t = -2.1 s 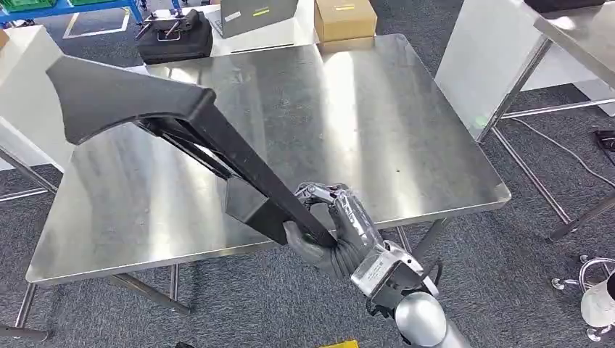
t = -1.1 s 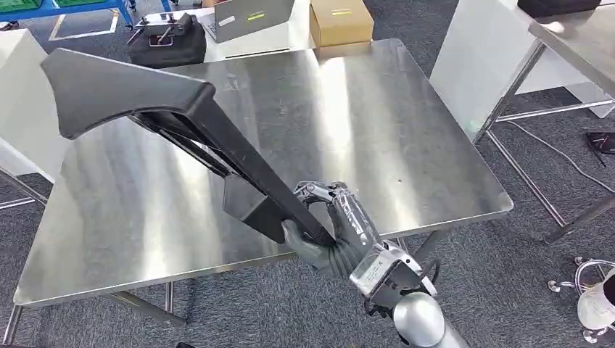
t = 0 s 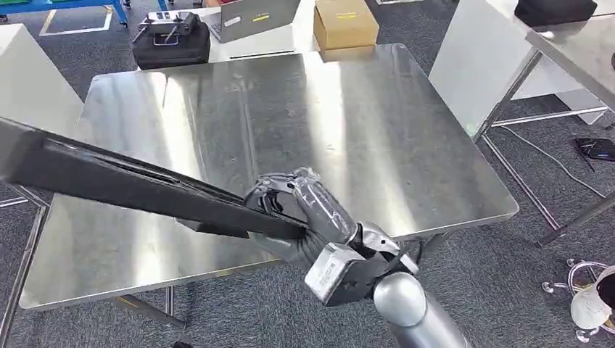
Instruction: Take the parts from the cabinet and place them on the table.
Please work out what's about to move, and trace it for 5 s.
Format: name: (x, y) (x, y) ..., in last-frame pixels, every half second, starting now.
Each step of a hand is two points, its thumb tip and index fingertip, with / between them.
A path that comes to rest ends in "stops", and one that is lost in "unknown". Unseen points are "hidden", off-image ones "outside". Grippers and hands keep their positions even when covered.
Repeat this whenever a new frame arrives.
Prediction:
black plastic license plate bracket: (120, 187) (120, 139) (183, 83) (248, 101) (314, 120) (356, 133) (363, 138) stops
right five-fingered robot hand: (248, 233)/(252, 210) (237, 182)/(241, 160) (240, 111)/(250, 96) (270, 111)/(287, 96) (300, 111)/(324, 97) (317, 111)/(348, 93) (314, 109)/(353, 81) (312, 106)/(351, 72) (287, 41)/(303, 2) (395, 46)/(304, 1) (446, 127)/(311, 38)

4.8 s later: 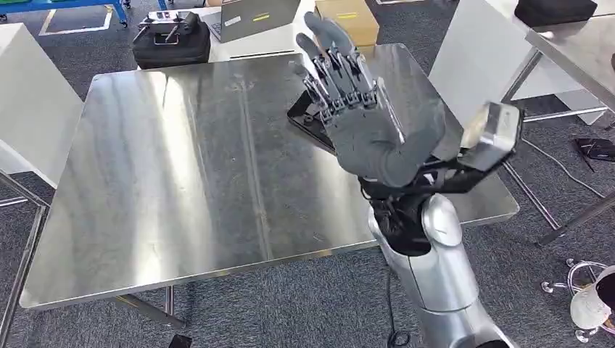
black plastic license plate bracket: (365, 140) (360, 137) (355, 134) (359, 121) (354, 108) (357, 90) (359, 71) (352, 56) (344, 47) (323, 38) (277, 33)
right five-fingered robot hand: (439, 101)/(307, 14) (453, 157)/(315, 64) (467, 214)/(323, 114) (455, 214)/(321, 120) (449, 213)/(319, 120) (443, 215)/(314, 121) (435, 215)/(308, 120) (425, 211)/(302, 118) (423, 218)/(300, 124) (418, 221)/(296, 129) (419, 220)/(297, 130)

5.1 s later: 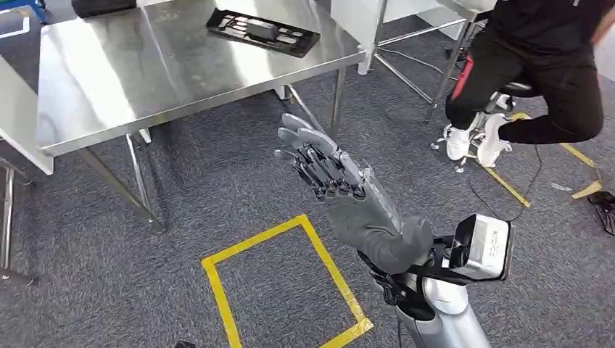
black plastic license plate bracket: (262, 33) (200, 41) (137, 50) (69, 64) (12, 91) hidden hidden hidden hidden hidden hidden
right five-fingered robot hand: (420, 220)/(298, 131) (416, 224)/(293, 134) (412, 227)/(288, 137) (398, 239)/(268, 154) (400, 237)/(263, 150) (391, 233)/(253, 146) (391, 226)/(260, 140) (391, 221)/(267, 137) (392, 223)/(269, 139) stops

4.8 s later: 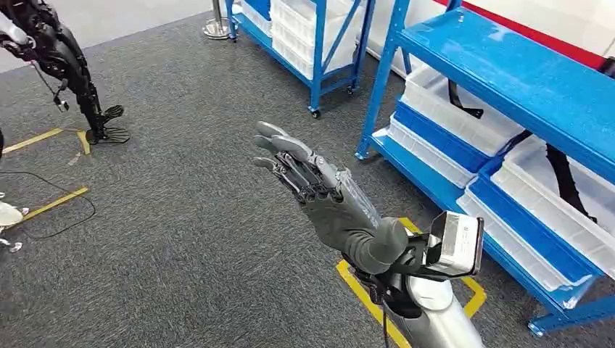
right five-fingered robot hand: (392, 222)/(273, 137) (394, 218)/(274, 135) (395, 222)/(275, 138) (365, 194)/(306, 130) (378, 217)/(361, 182) outside outside outside outside outside outside

